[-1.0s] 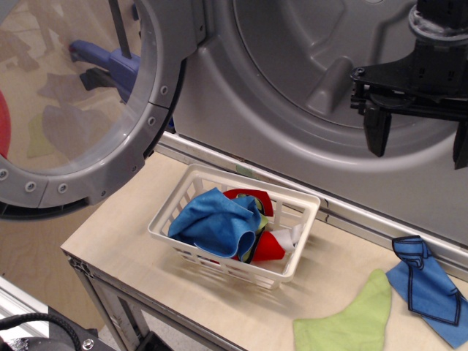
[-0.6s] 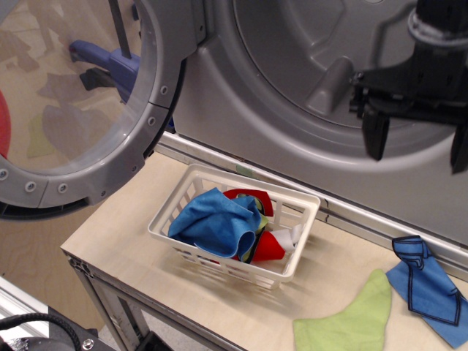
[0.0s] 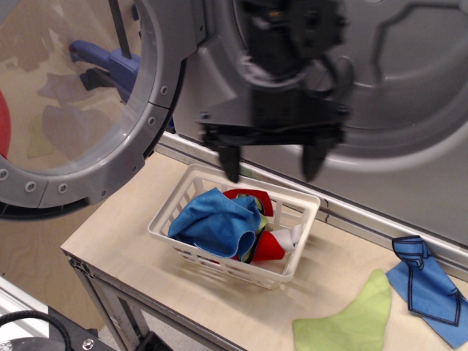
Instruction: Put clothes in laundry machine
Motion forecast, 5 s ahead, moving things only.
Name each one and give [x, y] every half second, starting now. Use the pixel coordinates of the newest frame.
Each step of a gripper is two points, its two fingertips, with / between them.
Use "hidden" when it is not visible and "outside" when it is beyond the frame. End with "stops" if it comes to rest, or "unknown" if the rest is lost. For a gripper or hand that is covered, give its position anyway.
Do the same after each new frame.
plain blue cloth: [216, 223] [216, 223] [218, 225] [218, 237] [221, 242] [232, 217] [246, 186] [288, 174] [338, 159] [345, 134] [355, 107]
small red cloth: hidden hidden hidden hidden hidden hidden [276, 175] [321, 165] [370, 149] [379, 121] [389, 91]
black robot gripper: [233, 181]/[309, 181] [194, 194]/[262, 190] [200, 222]/[263, 212] [202, 244]/[257, 237] [209, 246]/[257, 244] [232, 212]/[263, 209] [250, 162]/[273, 165] [291, 147]/[315, 150] [340, 135]/[362, 137] [347, 112]/[367, 114] [358, 88]/[376, 89]

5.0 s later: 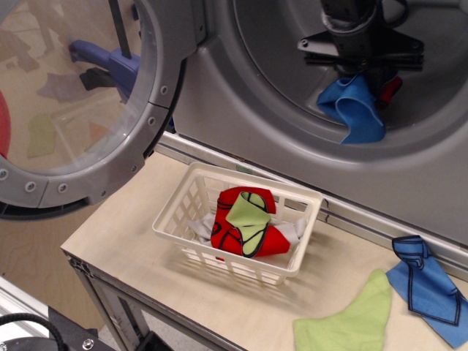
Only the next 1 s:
plain blue cloth: [355, 107] [367, 103] [367, 105]
small red cloth: [389, 91] [402, 86] [407, 96]
black robot gripper: [358, 88]/[376, 89] [362, 87]/[389, 89] [342, 94]/[400, 99]

